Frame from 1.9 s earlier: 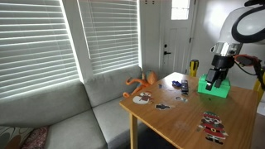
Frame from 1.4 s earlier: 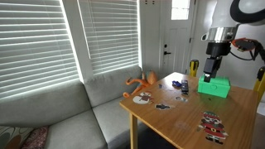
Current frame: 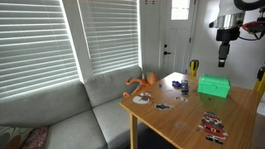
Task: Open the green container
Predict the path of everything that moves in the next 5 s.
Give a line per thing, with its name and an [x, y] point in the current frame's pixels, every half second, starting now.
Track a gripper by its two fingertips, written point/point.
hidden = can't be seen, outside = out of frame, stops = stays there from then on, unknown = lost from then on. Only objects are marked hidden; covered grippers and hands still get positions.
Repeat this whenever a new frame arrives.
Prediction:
gripper: [223, 61]/[221, 66] [229, 63]/[228, 68] [230, 71]/[230, 76] [229, 72]/[230, 77] [223, 74]/[226, 80] [216, 75]/[219, 81] [216, 75]/[218, 81] [217, 75]/[218, 81] [216, 75]/[217, 81] [213, 76]/[213, 82] [212, 76]/[212, 81]

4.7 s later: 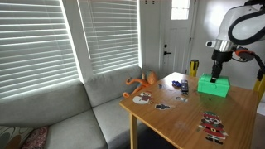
green container: [214, 85] [213, 86] [213, 88] [214, 89] [213, 89] [210, 90] [208, 91] [208, 91] [208, 91] [210, 91] [212, 94]
gripper: [213, 77]/[212, 82] [212, 76]/[212, 81] [212, 79]/[211, 82] [213, 80]/[212, 82] [212, 80]/[211, 82] [208, 80]/[207, 79] [209, 84]/[208, 80] [209, 85]/[208, 80] [209, 84]/[208, 79] [211, 84]/[210, 76] [213, 88]/[212, 78]

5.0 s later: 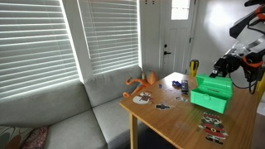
green container: [212, 94] [211, 94] [210, 93] [206, 93] [205, 92] [205, 91] [205, 91] [205, 93] stops
gripper: [213, 88]/[212, 78] [213, 87]/[212, 78] [212, 88]/[211, 78] [208, 88]/[207, 79] [207, 88]/[208, 78] [206, 86]/[207, 75] [207, 87]/[207, 76] stops

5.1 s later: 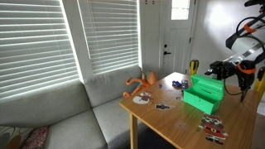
gripper: [207, 89]/[207, 76] [208, 89]/[207, 74] [209, 85]/[208, 71] [211, 85]/[211, 72] [214, 79]/[212, 70] [214, 77]/[213, 70] [216, 76]/[213, 74] [210, 73]/[209, 75] [210, 71]/[209, 77] [209, 70]/[207, 79] [209, 71]/[206, 81]

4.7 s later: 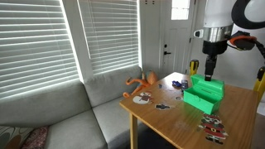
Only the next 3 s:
gripper: [209, 70]/[207, 79] [209, 72]/[207, 82] [212, 72]/[210, 83] [218, 72]/[216, 83] [220, 70]/[217, 81] [218, 68]/[214, 78] [217, 58]/[212, 66]

